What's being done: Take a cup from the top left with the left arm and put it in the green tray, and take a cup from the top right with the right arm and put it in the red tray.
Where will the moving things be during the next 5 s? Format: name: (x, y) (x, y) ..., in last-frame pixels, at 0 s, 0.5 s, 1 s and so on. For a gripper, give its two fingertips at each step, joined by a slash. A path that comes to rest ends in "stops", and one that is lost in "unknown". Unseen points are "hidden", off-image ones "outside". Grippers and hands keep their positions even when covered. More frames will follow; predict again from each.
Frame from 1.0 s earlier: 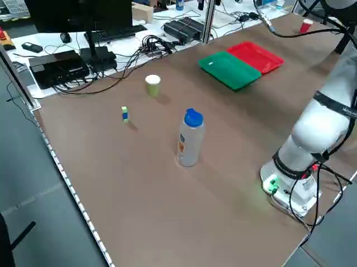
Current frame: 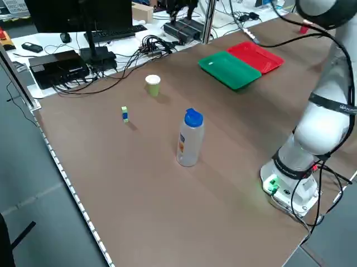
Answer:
green paper cup: (153, 86) (153, 86) (153, 86) (153, 86) (158, 77) (162, 68) (183, 64) (206, 62) (230, 59) (229, 61) (228, 63)
left gripper: (173, 22)/(189, 18) (167, 42)/(180, 38) (161, 62)/(172, 57) (155, 82)/(164, 77) (160, 73)/(166, 69) (165, 64)/(168, 62) (185, 60)/(187, 58) (209, 58)/(210, 55) (232, 56)/(233, 52) (230, 58)/(231, 55) (228, 50)/(231, 44)

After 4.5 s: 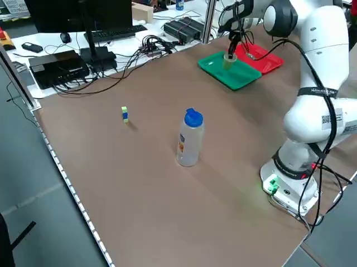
left gripper: (230, 58)/(231, 55) (228, 50)/(231, 44) (226, 41)/(230, 34) (221, 32)/(227, 26) (213, 24)/(224, 19) (206, 16)/(221, 12) (203, 12)/(220, 8) (204, 11)/(221, 7) stops

